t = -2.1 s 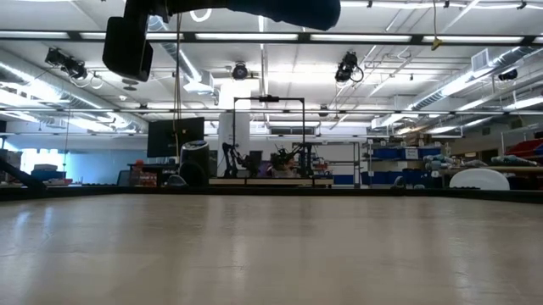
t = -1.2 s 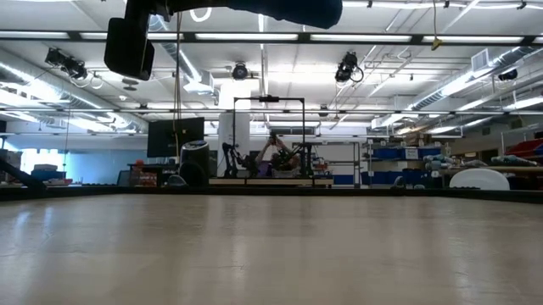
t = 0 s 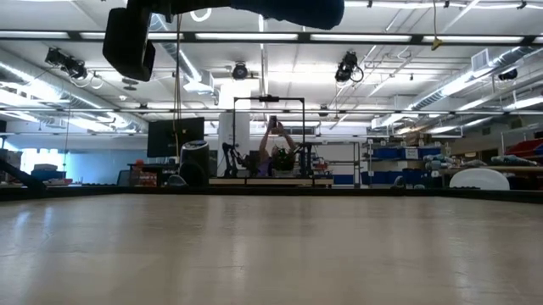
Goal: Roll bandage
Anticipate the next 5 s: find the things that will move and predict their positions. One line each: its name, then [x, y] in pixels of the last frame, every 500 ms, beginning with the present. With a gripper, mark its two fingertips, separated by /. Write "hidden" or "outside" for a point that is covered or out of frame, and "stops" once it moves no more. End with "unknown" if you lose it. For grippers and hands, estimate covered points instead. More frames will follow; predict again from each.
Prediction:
blue bandage roll: [287, 6] [277, 28] [214, 105] [193, 135] [173, 164] [177, 165] [182, 166] [186, 164] [187, 165] [190, 160] [201, 150]
robot's left gripper: outside [250, 14]/[248, 16] [201, 83]/[199, 83] [169, 122]/[167, 122] [167, 138]/[165, 138] [178, 139]/[170, 139] [182, 138]/[174, 139] [183, 138]/[178, 138] [184, 137]/[173, 139] [180, 137]/[178, 138] [201, 117]/[188, 119]
robot's right gripper: [263, 14]/[263, 14] outside [325, 17]/[325, 18] [312, 45]/[312, 45] [314, 43]/[314, 43] [314, 43]/[314, 43] [312, 39]/[312, 39] [311, 38]/[311, 38] stops

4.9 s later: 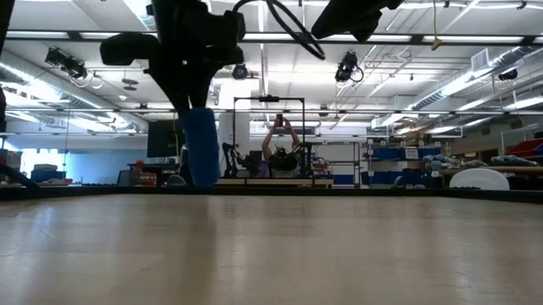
blue bandage roll: [201, 148] [200, 155] [199, 160] [199, 160] [194, 161] [176, 172] [157, 182] [143, 191] stops
robot's left gripper: [200, 119]/[188, 121] [192, 129]/[188, 129] [192, 129]/[188, 130] [191, 130]/[187, 130] [187, 130]/[182, 130] [190, 130]/[176, 131] [200, 116]/[186, 118] [179, 121]/[179, 121] [125, 154]/[125, 154] outside outside
robot's right gripper: [314, 35]/[314, 36] [314, 35]/[314, 36] [315, 34]/[314, 35] [316, 32]/[316, 33] [317, 31]/[316, 33] [317, 31]/[316, 33] [316, 31]/[316, 33] [324, 28]/[323, 28] [309, 48]/[308, 48] [306, 49]/[306, 51] [299, 56]/[297, 60]

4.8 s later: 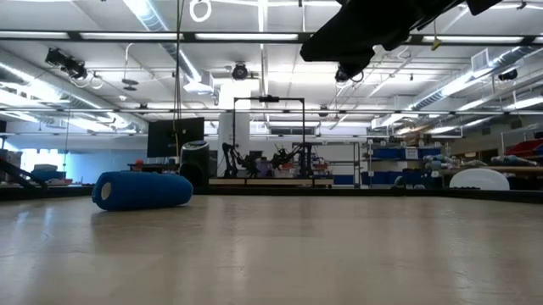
clear plastic zipper bag: hidden hidden hidden hidden hidden [19, 188] [19, 188] [42, 156] [66, 123] [106, 89] [212, 47]
robot's left gripper: outside outside outside outside outside [72, 48]/[72, 48] outside outside outside outside outside
robot's right gripper: [302, 53]/[301, 57] [299, 57]/[298, 61] [300, 57]/[298, 61] [299, 57]/[298, 60] [303, 42]/[301, 47] outside outside outside outside outside outside

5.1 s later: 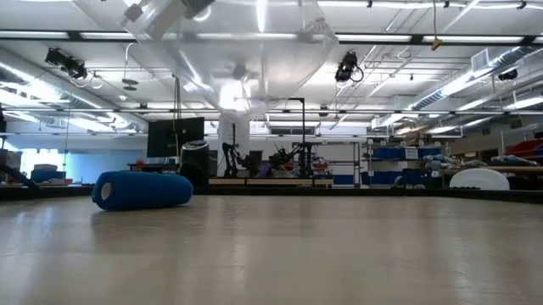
clear plastic zipper bag: [233, 38] [243, 36] [266, 41] [282, 59] [271, 83] [271, 57] [272, 34] [274, 29] [275, 23] [279, 18] [288, 14]
robot's right gripper: outside outside outside outside [291, 11]/[291, 11] outside outside outside outside outside outside

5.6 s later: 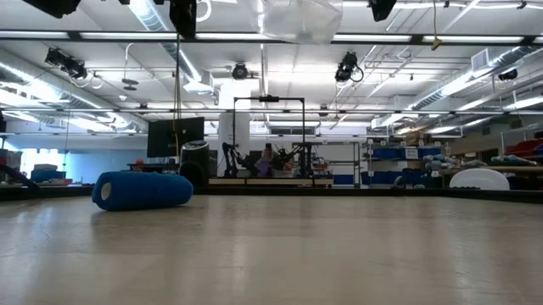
clear plastic zipper bag: [300, 10] [297, 14] [294, 17] [290, 19] [290, 13] [284, 16] [281, 18] [287, 22] [289, 17] [276, 10] [259, 28]
robot's right gripper: outside outside outside outside outside outside outside outside outside outside [289, 4]/[289, 6]

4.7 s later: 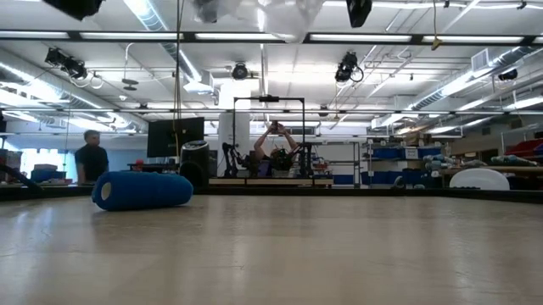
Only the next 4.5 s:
clear plastic zipper bag: [267, 8] [253, 41] [302, 51] [311, 63] [289, 70] [266, 68] [283, 65] [283, 61] [265, 58] [274, 61]
robot's left gripper: outside outside outside [260, 8]/[261, 8] [260, 8]/[260, 8] [260, 1]/[260, 1] outside outside stops
robot's right gripper: outside [302, 7]/[302, 15] outside outside [295, 15]/[295, 15] [286, 31]/[287, 37] [277, 12]/[277, 12] [275, 21]/[275, 21] [276, 19]/[279, 26] [274, 21]/[274, 21]

